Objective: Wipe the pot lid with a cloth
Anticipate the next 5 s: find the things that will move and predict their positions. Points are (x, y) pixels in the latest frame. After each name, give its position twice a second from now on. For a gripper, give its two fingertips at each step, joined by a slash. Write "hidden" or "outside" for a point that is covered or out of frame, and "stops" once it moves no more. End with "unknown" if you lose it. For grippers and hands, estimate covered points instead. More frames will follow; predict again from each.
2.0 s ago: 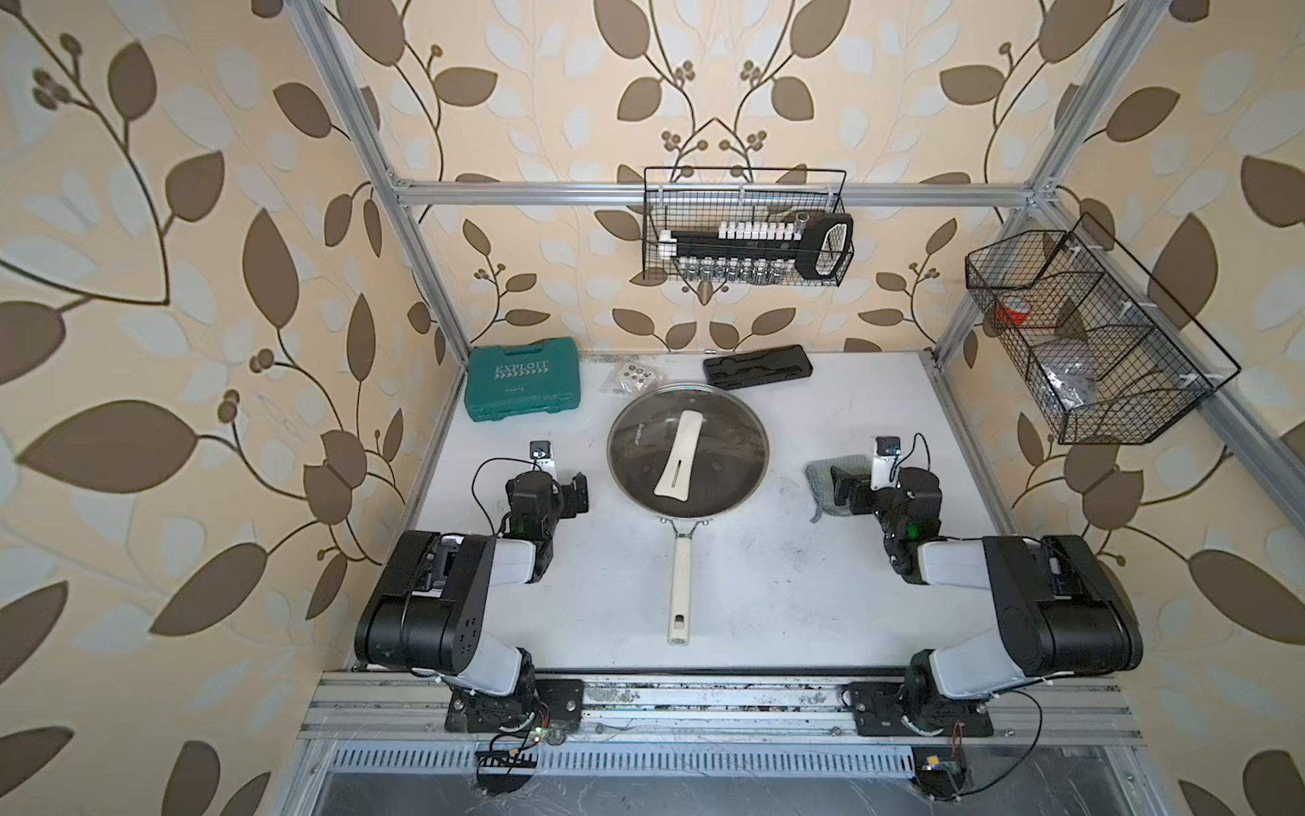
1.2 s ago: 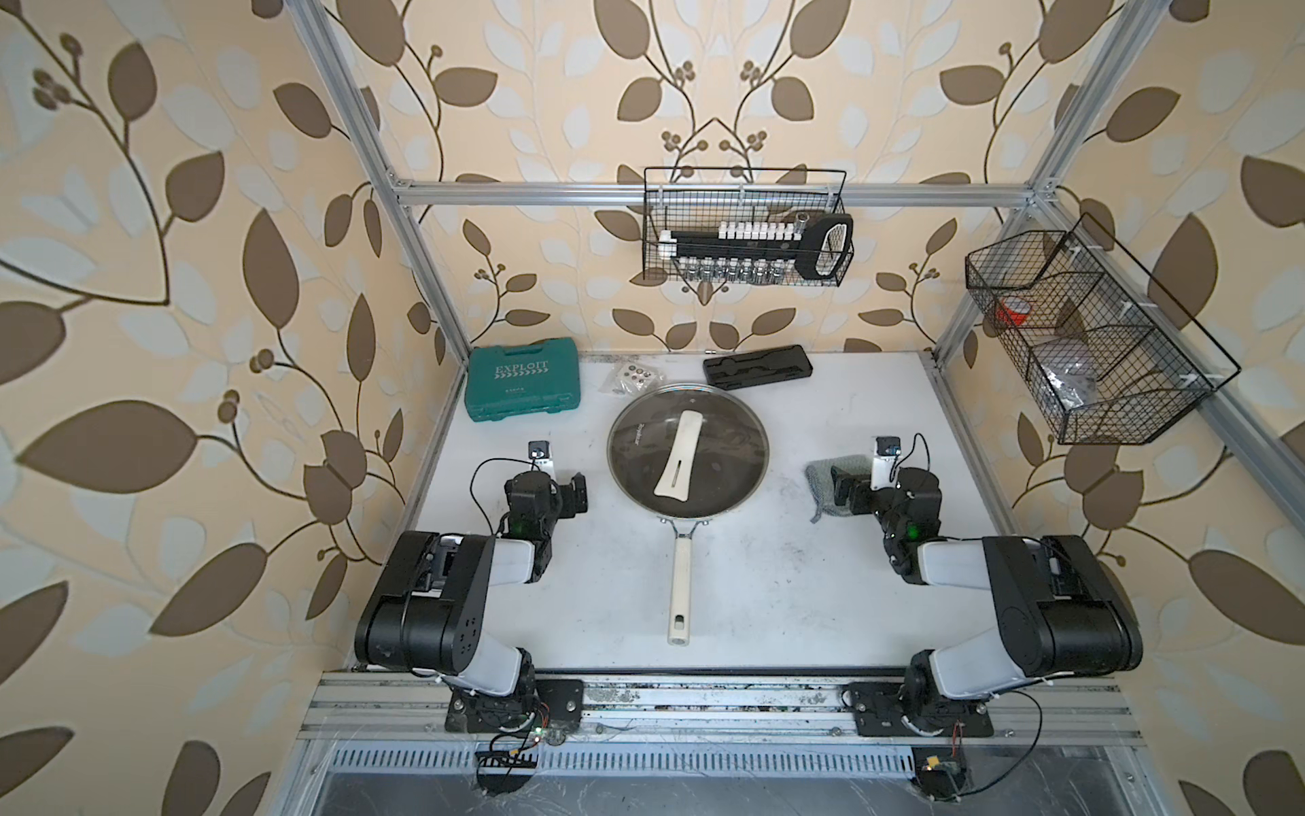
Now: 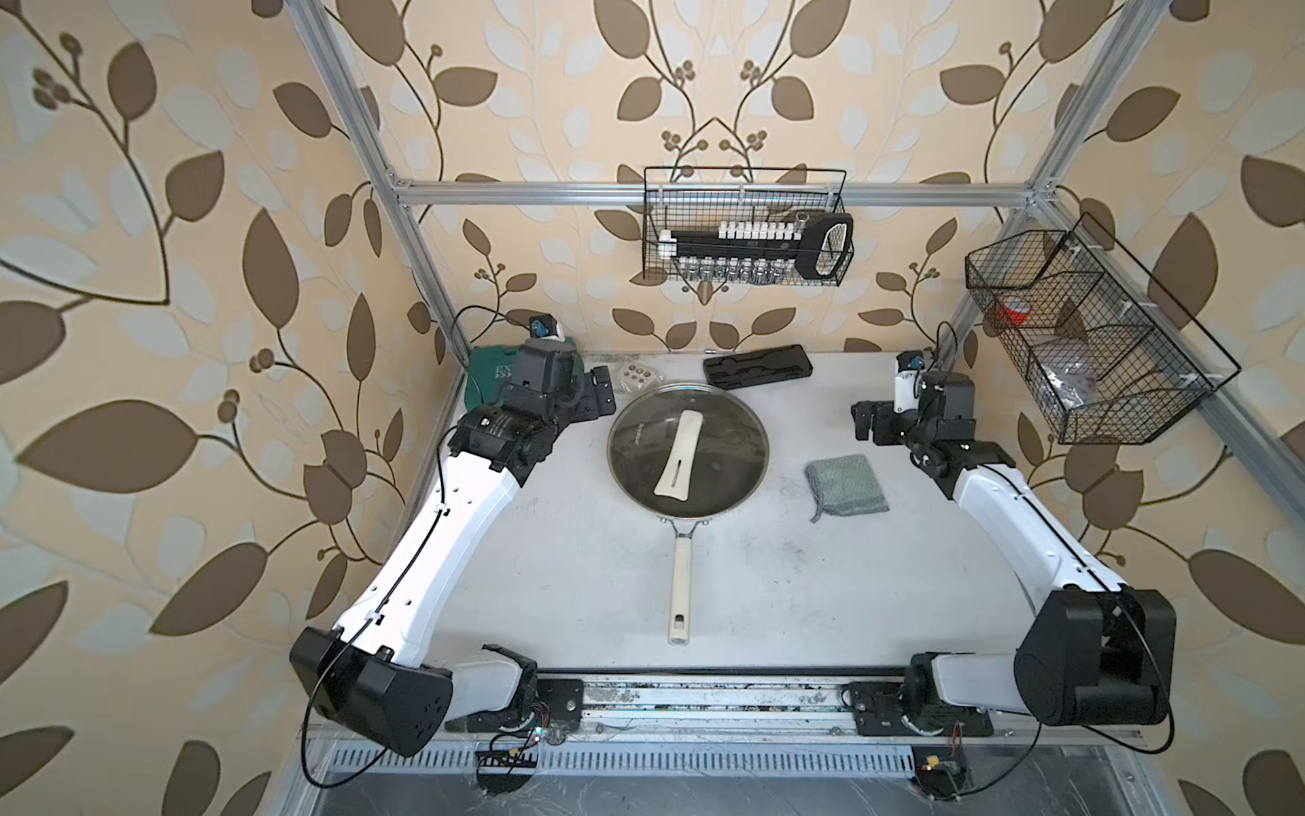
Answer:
robot's left gripper: (547, 393)/(604, 383) (640, 398)/(694, 404) (665, 413)/(713, 422) (670, 423)/(711, 432) (670, 440)/(707, 449) (675, 443)/(707, 452) (676, 446)/(702, 453) stops
robot's right gripper: (858, 410)/(911, 408) (859, 473)/(911, 468) (849, 492)/(898, 489) (841, 503)/(882, 502) (840, 502)/(875, 501) (841, 504)/(874, 503) (841, 506)/(873, 503) (843, 506)/(873, 504) (845, 507)/(870, 504) (853, 503)/(858, 502) (854, 502)/(855, 502)

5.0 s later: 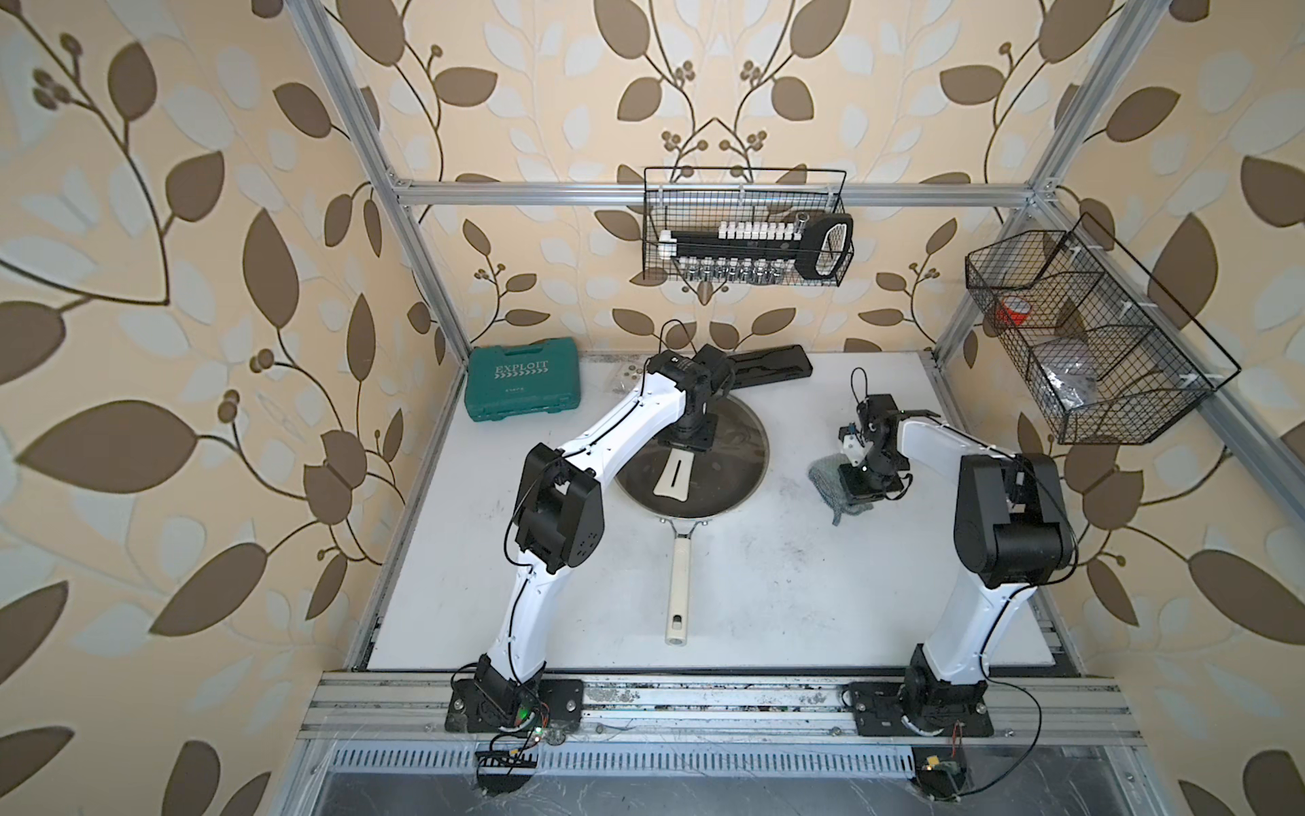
glass pot lid with cream handle: (687, 449) (687, 449) (673, 445) (668, 450) (671, 452) (673, 434) (682, 412) (692, 389) (699, 371) (698, 368) (705, 360)
grey-green cloth: (842, 483) (842, 483) (842, 483) (839, 478) (837, 456) (838, 423) (820, 394) (802, 366) (780, 343) (750, 344) (742, 346)
robot's left gripper: (676, 448)/(696, 452) (674, 445)/(694, 450) (660, 437)/(681, 442) (651, 442)/(672, 446) (650, 445)/(670, 448) (645, 435)/(664, 438) (655, 418)/(671, 419) (657, 385)/(668, 383) (666, 378)/(675, 374) (667, 377)/(675, 373) (677, 370)/(683, 366)
robot's right gripper: (854, 502)/(855, 502) (853, 502)/(855, 502) (853, 502)/(855, 502) (853, 496)/(854, 495) (854, 476)/(856, 476) (857, 439)/(858, 438) (843, 397)/(843, 397) (831, 376)/(831, 376) (780, 370)/(780, 370) (748, 370)/(748, 370) (743, 376)/(743, 376)

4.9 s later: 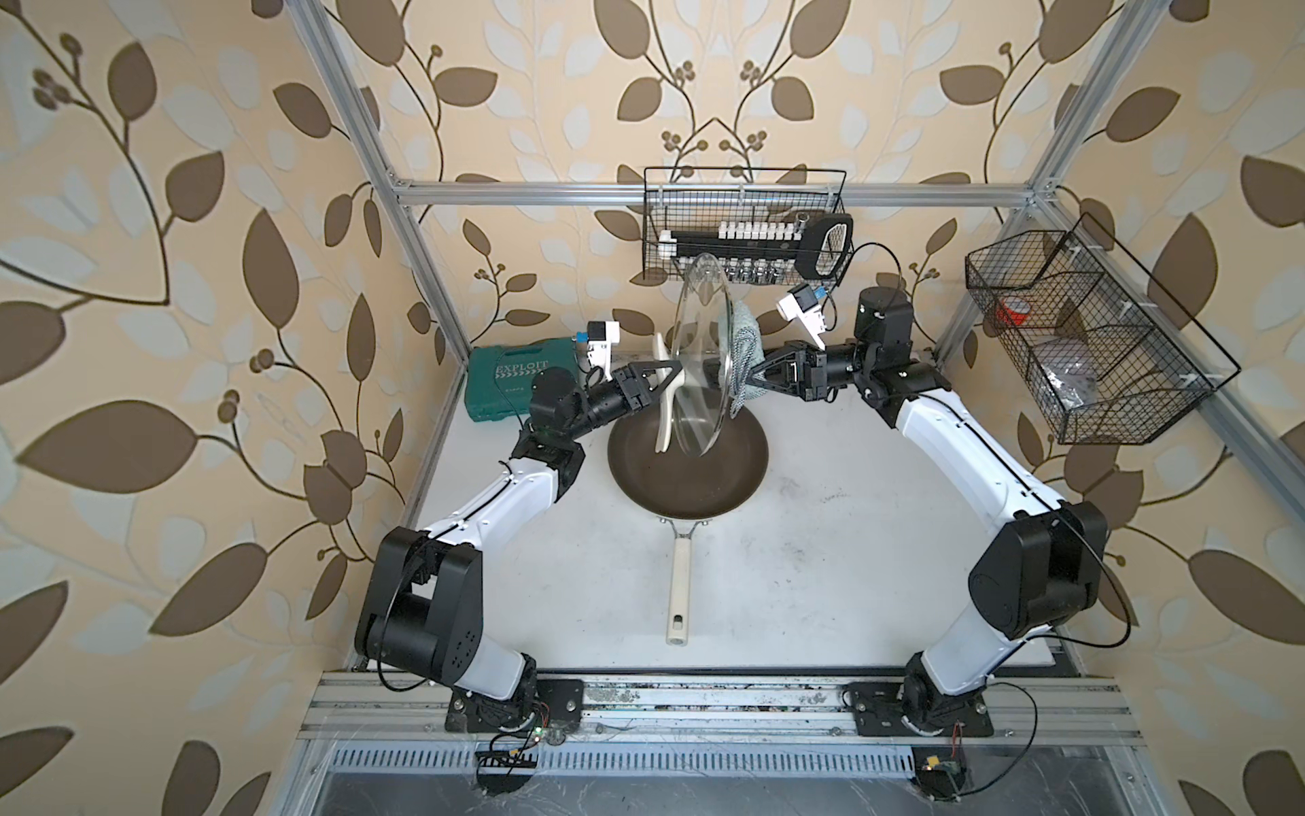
glass pot lid with cream handle: (701, 357) (720, 372) (734, 375) (741, 370) (744, 367) (746, 365) (746, 365) (747, 357) (748, 358) (750, 363) (756, 371)
grey-green cloth: (740, 347) (747, 343) (757, 325) (757, 312) (748, 314) (742, 345) (738, 383) (747, 404) (766, 373) (772, 340) (769, 334)
robot's left gripper: (673, 369)/(679, 364) (692, 379)/(698, 375) (702, 381)/(709, 377) (710, 381)/(717, 378) (713, 377)/(719, 374) (713, 375)/(719, 372) (713, 375)/(720, 373) (712, 367)/(719, 365) (712, 368)/(719, 366) (716, 375)/(724, 373) (724, 385)/(733, 383)
robot's right gripper: (743, 375)/(743, 375) (738, 376)/(738, 376) (740, 355)/(739, 355) (736, 335)/(736, 335) (729, 340)/(728, 340) (718, 376)/(718, 376) (720, 412)/(719, 412) (738, 445)/(738, 445) (761, 407)/(760, 407) (763, 369)/(763, 368) (755, 363)/(755, 363)

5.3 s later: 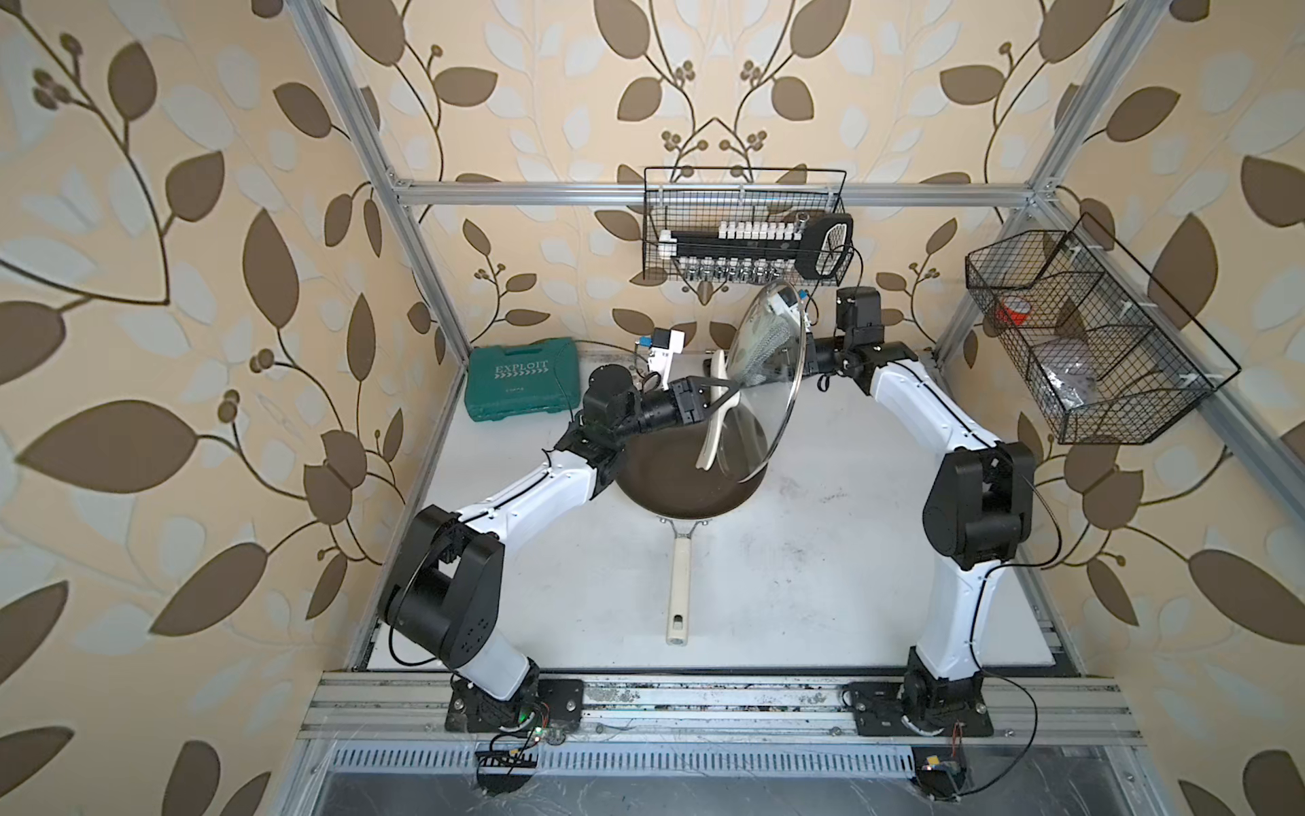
grey-green cloth: (767, 330) (750, 349) (740, 402) (748, 418) (764, 384) (767, 353) (765, 328) (750, 339) (748, 379) (750, 405) (766, 366)
robot's right gripper: (743, 364)/(743, 365) (726, 372)/(725, 372) (718, 425)/(717, 425) (734, 447)/(733, 447) (757, 408)/(757, 408) (753, 374)/(752, 374) (738, 363)/(737, 363) (718, 371)/(718, 371) (712, 435)/(712, 435) (740, 437)/(740, 437) (751, 386)/(751, 386)

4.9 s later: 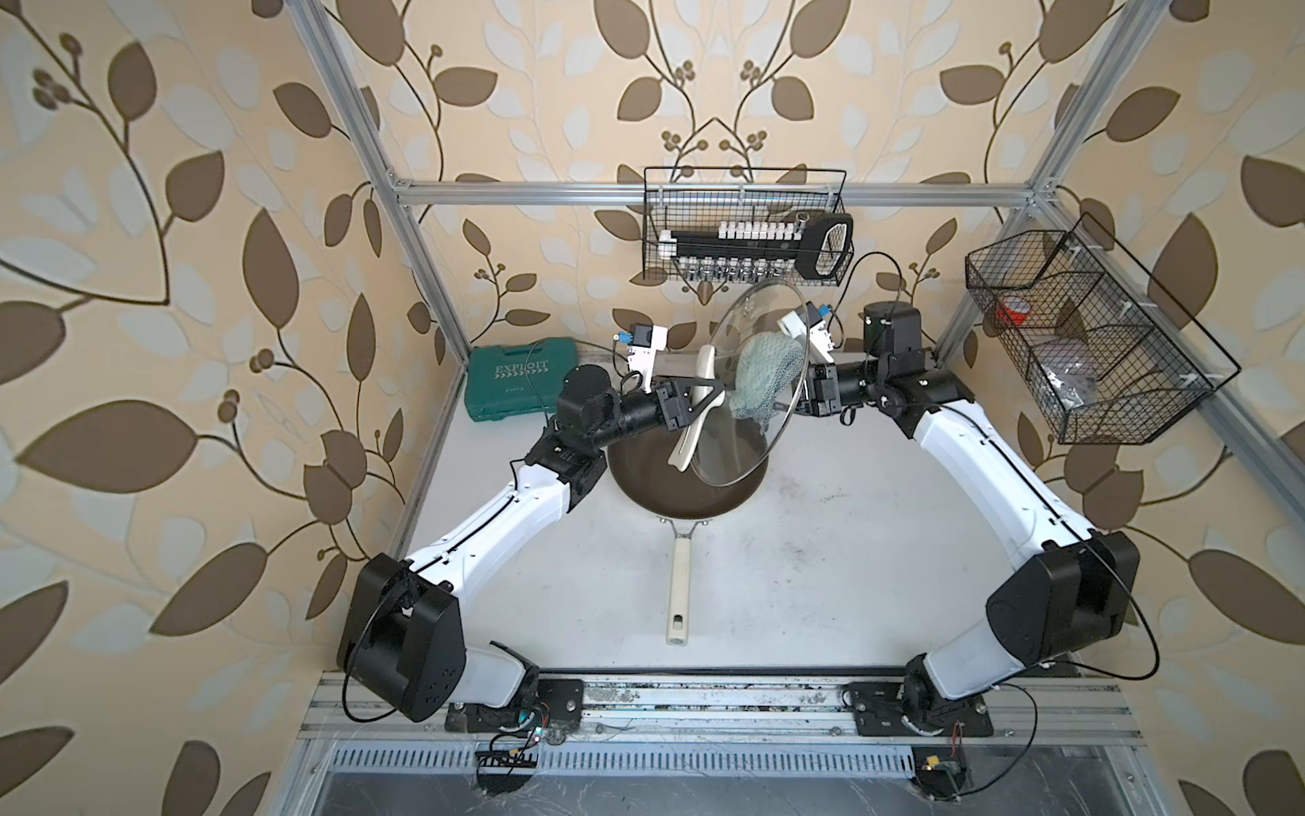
glass pot lid with cream handle: (746, 381) (739, 384) (719, 422) (695, 449) (714, 471) (720, 486) (735, 509) (742, 515) (746, 519) (750, 523) (739, 532)
grey-green cloth: (767, 375) (772, 334) (811, 323) (820, 334) (791, 379) (787, 430) (780, 449) (779, 452) (758, 446) (731, 438) (754, 440)
robot's left gripper: (711, 383)/(722, 384) (704, 379)/(715, 381) (680, 417)/(696, 419) (664, 436)/(682, 441) (698, 454)/(713, 469) (707, 465)/(719, 484) (727, 490)/(732, 513) (736, 490)/(736, 513) (740, 492)/(739, 516) (745, 497)/(743, 521) (730, 506)/(728, 531)
robot's right gripper: (752, 397)/(752, 397) (751, 355)/(751, 355) (795, 344)/(795, 344) (812, 350)/(813, 351) (794, 406)/(795, 405) (804, 448)/(804, 447) (803, 458)/(804, 458) (805, 465)/(805, 464) (772, 460)/(773, 459) (737, 463)/(737, 463) (778, 457)/(779, 456)

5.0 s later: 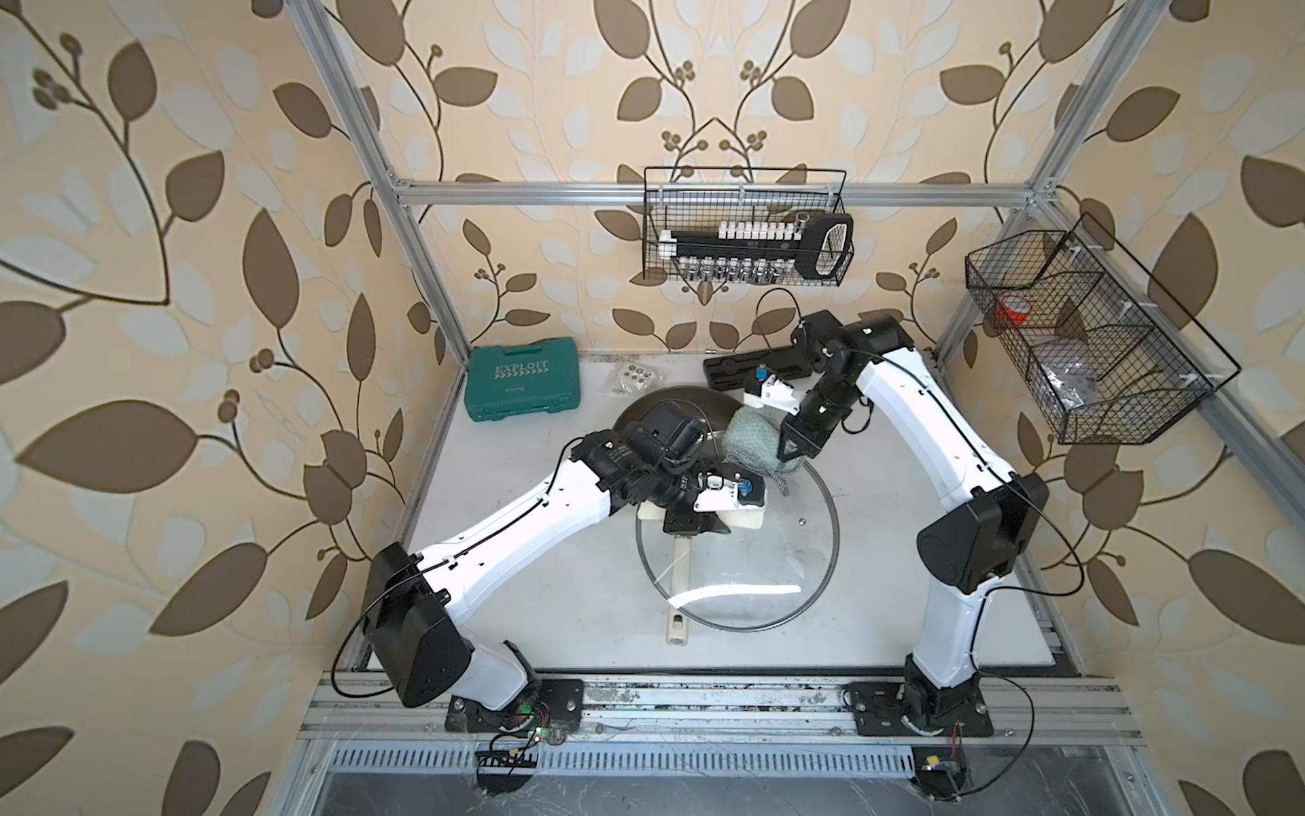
glass pot lid with cream handle: (738, 532) (738, 525) (743, 525) (738, 511) (719, 499) (717, 485) (714, 476) (712, 466) (701, 445) stops
grey-green cloth: (757, 441) (752, 441) (723, 442) (726, 440) (746, 440) (743, 426) (731, 416) (739, 424) (757, 450) (748, 432) (742, 417)
robot's left gripper: (730, 505)/(727, 530) (729, 501)/(726, 526) (737, 505)/(732, 531) (733, 495)/(731, 521) (711, 480)/(715, 505) (706, 466)/(714, 490) (708, 468)/(716, 491) (706, 452)/(718, 473) (695, 435)/(711, 455) stops
robot's right gripper: (782, 457)/(783, 456) (775, 456)/(775, 455) (732, 463)/(732, 462) (741, 456)/(742, 455) (778, 458)/(779, 458) (785, 455)/(786, 455) (749, 432)/(750, 431) (769, 444)/(769, 444) (783, 466)/(784, 465) (751, 413)/(752, 412) (758, 428)/(759, 427)

